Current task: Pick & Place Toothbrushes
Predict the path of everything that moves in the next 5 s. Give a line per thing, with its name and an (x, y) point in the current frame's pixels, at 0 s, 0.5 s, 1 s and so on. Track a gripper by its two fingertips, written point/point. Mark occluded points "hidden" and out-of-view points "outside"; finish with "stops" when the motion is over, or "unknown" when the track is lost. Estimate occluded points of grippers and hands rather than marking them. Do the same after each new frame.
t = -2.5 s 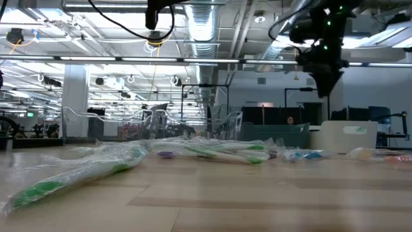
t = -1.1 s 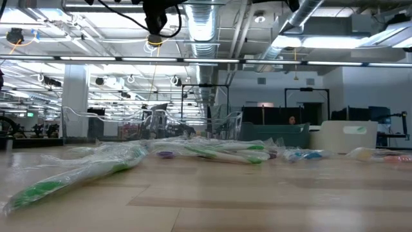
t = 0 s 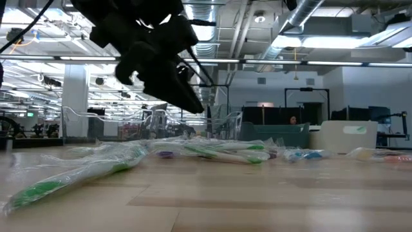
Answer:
wrapped purple and white toothbrush: (212, 144) (212, 144) (212, 144) (212, 144) (212, 144) (212, 144) (212, 144) (212, 144) (212, 143) (209, 133) (206, 107)
wrapped purple and white toothbrush: (245, 149) (245, 149) (245, 149) (245, 149) (245, 149) (245, 149) (245, 149) (245, 149) (245, 149) (253, 146) (278, 137)
wrapped toothbrush with blue bristles: (227, 147) (227, 147) (227, 147) (227, 147) (227, 147) (227, 147) (227, 147) (227, 147) (227, 147) (227, 143) (230, 130)
robot's left gripper: (202, 111)/(198, 111) (198, 143)/(193, 146) (202, 134)/(198, 137) (206, 131)/(204, 133) (213, 124)/(211, 125) (208, 140)/(206, 142) (208, 140)/(206, 142) (200, 148)/(197, 151) (199, 149)/(198, 150) (192, 141)/(192, 141) (197, 106)/(197, 106)
robot's right gripper: outside outside/(246, 6) stops

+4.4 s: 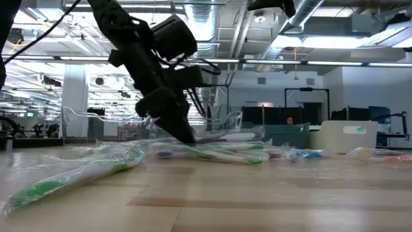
wrapped purple and white toothbrush: (209, 138) (207, 112) (203, 121) (206, 140) (209, 144) (209, 144) (209, 144) (209, 144) (209, 141) (209, 129) (208, 122)
wrapped purple and white toothbrush: (248, 148) (273, 138) (288, 143) (294, 150) (296, 151) (296, 151) (296, 151) (297, 150) (297, 150) (299, 148) (302, 148)
wrapped toothbrush with blue bristles: (227, 145) (229, 133) (227, 137) (226, 146) (227, 148) (227, 148) (227, 148) (227, 148) (227, 147) (227, 143) (227, 140)
robot's left gripper: (194, 145)/(194, 146) (199, 104)/(199, 104) (194, 122)/(194, 121) (194, 137)/(194, 136) (200, 131)/(196, 131) (203, 144)/(199, 145) (206, 144)/(204, 145) (203, 149)/(200, 151) (202, 156)/(200, 157) (206, 127)/(206, 127) (204, 127)/(204, 127)
robot's right gripper: outside/(247, 8) outside/(247, 8) outside/(247, 8) outside/(247, 7) outside/(247, 8) outside/(248, 9) (244, 1)/(248, 10) (244, 1)/(248, 10) (245, 3)/(250, 12) (246, 4)/(250, 12) (249, 10)/(254, 18)

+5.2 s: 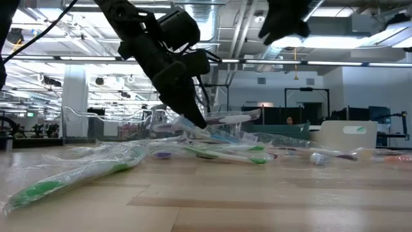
wrapped purple and white toothbrush: (302, 148) (303, 148) (303, 148) (305, 148) (306, 148) (307, 148) (307, 148) (307, 148) (308, 148) (309, 150) (310, 151)
robot's left gripper: (204, 127)/(204, 127) (202, 126)/(202, 126) (203, 124)/(203, 124) (204, 124)/(204, 123) (204, 123)/(205, 123) (207, 121)/(207, 120) (206, 121)/(207, 120) (206, 121)/(207, 120) (208, 120)/(208, 119) (207, 119)/(208, 118) (208, 118)/(210, 115)
robot's right gripper: (258, 39)/(263, 45) (249, 71)/(252, 74) (229, 111)/(233, 111) (219, 113)/(225, 111) (210, 112)/(220, 111) (203, 123)/(211, 122) (210, 132)/(219, 130) (214, 129)/(224, 125) (212, 130)/(222, 128) (211, 139)/(220, 136) (211, 140)/(220, 137)

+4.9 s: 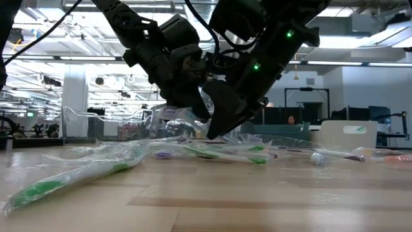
wrapped purple and white toothbrush: (206, 117) (206, 113) (198, 99) (173, 84) (145, 84) (125, 98) (121, 112) (118, 125) (119, 130) (119, 135) (119, 137)
robot's left gripper: (207, 119)/(208, 117) (209, 117)/(210, 115) (205, 101)/(206, 100) (179, 93)/(179, 93) (146, 82)/(146, 81) (122, 99)/(122, 99) (120, 115)/(120, 115) (119, 124)/(120, 125) (120, 119)/(122, 120) (130, 83)/(135, 83) (148, 58)/(151, 52)
robot's right gripper: (210, 139)/(220, 136) (211, 141)/(221, 138) (209, 137)/(219, 134) (189, 104)/(198, 103) (193, 82)/(201, 81) (187, 58)/(195, 59) (184, 50)/(193, 51) (183, 48)/(192, 50) (183, 49)/(192, 50) (185, 44)/(194, 46) outside

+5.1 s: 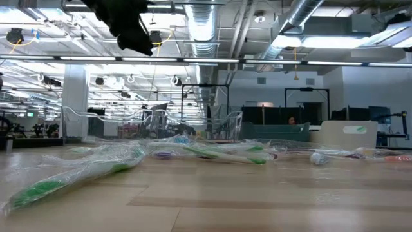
robot's left gripper: (152, 55)/(153, 49) (155, 94)/(155, 89) (158, 103)/(156, 99) (178, 111)/(179, 109) (200, 127)/(206, 127) (199, 130)/(205, 130) (187, 141)/(192, 141) (190, 142)/(196, 142) (192, 146)/(197, 145) (193, 151)/(198, 151) (192, 152)/(193, 152)

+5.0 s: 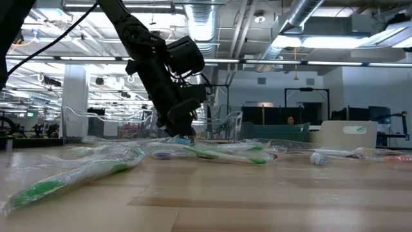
wrapped orange and white toothbrush: (198, 142) (194, 106) (196, 82) (203, 98) (204, 121) (204, 132) (203, 136) stops
robot's left gripper: (192, 152)/(193, 152) (188, 112)/(188, 112) (189, 82)/(189, 82) (203, 101)/(204, 101) (201, 120)/(201, 120) (199, 132)/(199, 132) (196, 133)/(198, 132) (198, 118)/(203, 117) (206, 79)/(211, 76) (217, 57)/(221, 52) (216, 54)/(220, 47)

